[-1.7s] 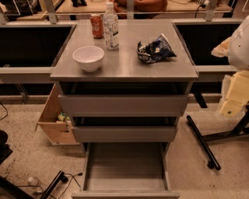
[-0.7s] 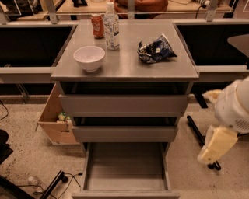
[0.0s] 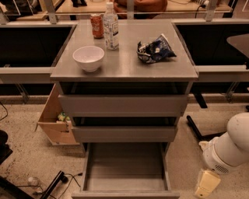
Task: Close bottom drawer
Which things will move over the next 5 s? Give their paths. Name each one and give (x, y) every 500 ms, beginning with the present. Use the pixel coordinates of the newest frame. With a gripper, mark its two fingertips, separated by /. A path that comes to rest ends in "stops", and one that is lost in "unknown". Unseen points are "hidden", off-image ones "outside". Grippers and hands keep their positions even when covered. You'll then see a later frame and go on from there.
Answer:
robot gripper: (200, 143)/(197, 197) (190, 153)/(187, 197) (182, 164)/(177, 197) (174, 176)/(168, 197) (170, 184)/(166, 197) (167, 190)/(166, 196) (164, 196)/(164, 197) (159, 197)/(159, 197) (153, 197)/(153, 197) (151, 197)/(151, 197) (148, 197)/(148, 197)

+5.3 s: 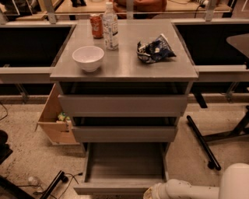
grey bottom drawer: (125, 168) (125, 165) (125, 164) (125, 162) (125, 160) (125, 158) (124, 156) (124, 154) stops
robot gripper: (144, 195)/(143, 197) (140, 190)/(139, 193) (137, 187)/(137, 190) (137, 185)/(136, 189) (138, 182)/(137, 185) (139, 176)/(138, 179) (140, 169)/(140, 173) (142, 169)/(141, 172) (144, 164)/(143, 167) stops

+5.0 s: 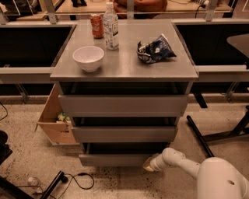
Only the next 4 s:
robot gripper: (144, 164)/(143, 167) (146, 158)/(143, 177) (147, 155)/(143, 181) (147, 155)/(142, 178) (145, 155)/(141, 173) (142, 156)/(140, 166) (139, 157)/(139, 159) (143, 156)/(143, 159) (153, 154)/(152, 157)

